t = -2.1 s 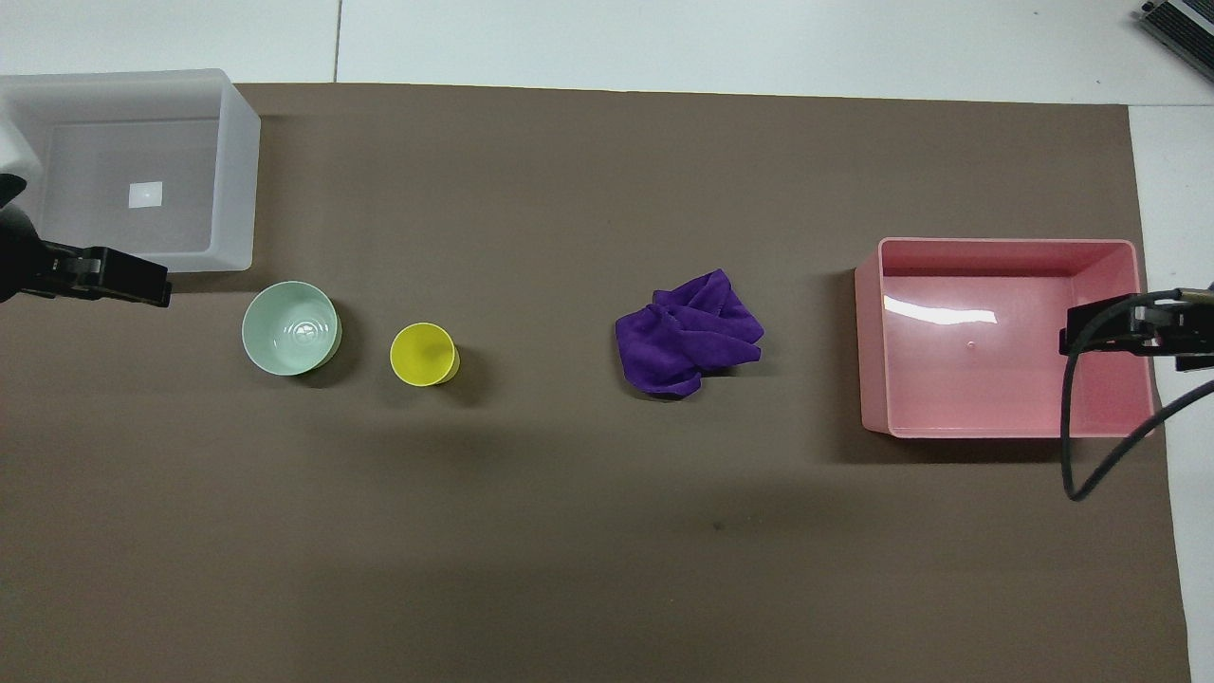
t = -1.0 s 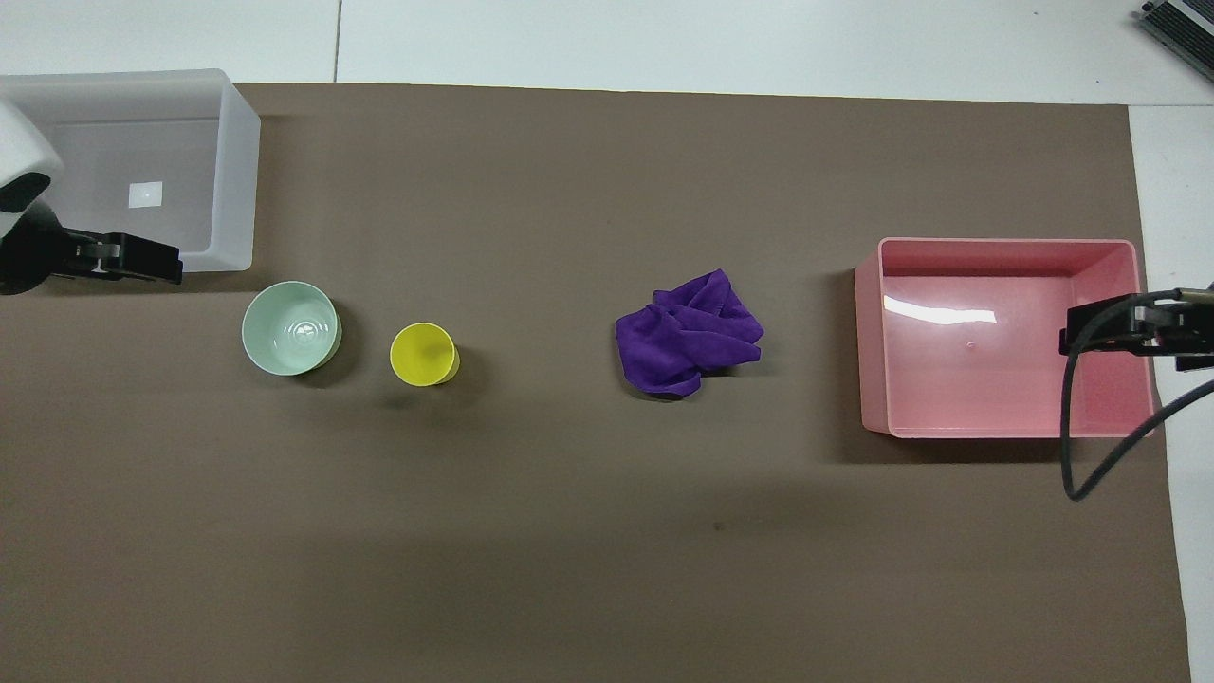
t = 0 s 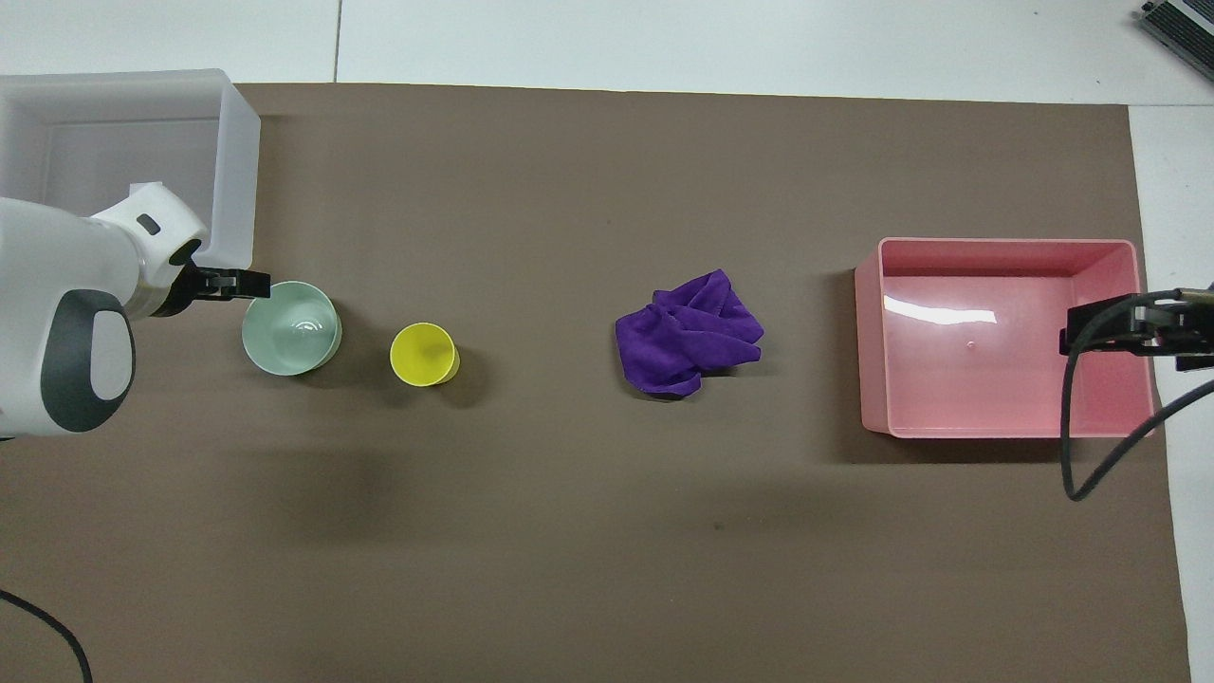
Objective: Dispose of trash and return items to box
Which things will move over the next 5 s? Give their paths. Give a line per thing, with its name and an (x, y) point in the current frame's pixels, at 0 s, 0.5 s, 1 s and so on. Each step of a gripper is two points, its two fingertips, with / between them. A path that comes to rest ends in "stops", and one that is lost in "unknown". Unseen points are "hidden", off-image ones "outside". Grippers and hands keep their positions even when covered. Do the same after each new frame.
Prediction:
pale green bowl: (290, 328) (290, 328) (289, 327) (256, 290) (194, 214) (137, 137) (127, 141) (137, 155) (140, 165) stops
crumpled purple cloth: (689, 334) (689, 334) (689, 334) (689, 334) (689, 334) (689, 334) (689, 334) (698, 335) (722, 336) (817, 332) (1039, 315)
robot's left gripper: (265, 292)/(194, 292) (287, 314)/(225, 315) (260, 313)/(249, 314) (216, 288)/(214, 288) (150, 221)/(148, 221) (90, 146)/(88, 146) (87, 154)/(85, 155) (102, 172)/(100, 172) (116, 155)/(65, 164) (179, 198)/(101, 195) (322, 295)/(247, 285)
robot's right gripper: (1180, 357)/(1069, 342) (1180, 357)/(1069, 342) (1179, 357)/(1068, 343) (1052, 322)/(954, 319) (833, 292)/(754, 298) (741, 311)/(674, 321) (720, 324)/(672, 332) (704, 329)/(700, 329) (748, 310)/(742, 310) (903, 294)/(897, 293) (1076, 284)/(1070, 284)

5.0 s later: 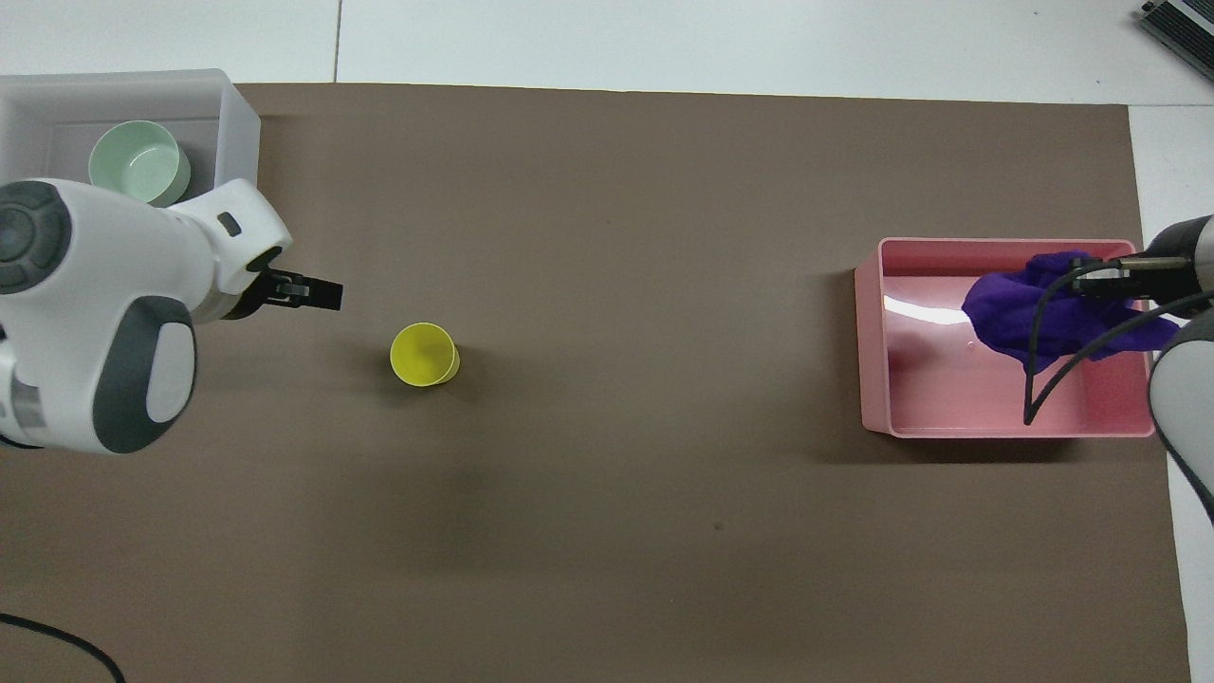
yellow cup: (425, 355) (425, 355) (416, 346) (363, 301) (213, 200) (139, 163) (121, 151) (130, 157) (131, 167) stops
crumpled purple cloth: (1058, 313) (1013, 352) (986, 361) stops
robot's left gripper: (335, 299)/(260, 289) (411, 338)/(353, 330) (412, 353)/(400, 351) (342, 302)/(340, 302) (185, 206)/(183, 207) (96, 166)/(94, 166) (101, 163)/(99, 163) (112, 176)/(107, 177) (116, 154)/(57, 160) (175, 174)/(91, 163) (202, 269)/(108, 251)
robot's right gripper: (1080, 288)/(1074, 288) (1026, 343)/(1021, 343) (1010, 352)/(994, 352) (1049, 327)/(979, 328) (1026, 317)/(943, 310) (1105, 315)/(1005, 304) (1201, 339)/(1085, 326) (1208, 345)/(1094, 336) (1193, 351)/(1081, 343) (1191, 357)/(1079, 348) (1189, 360)/(1077, 352)

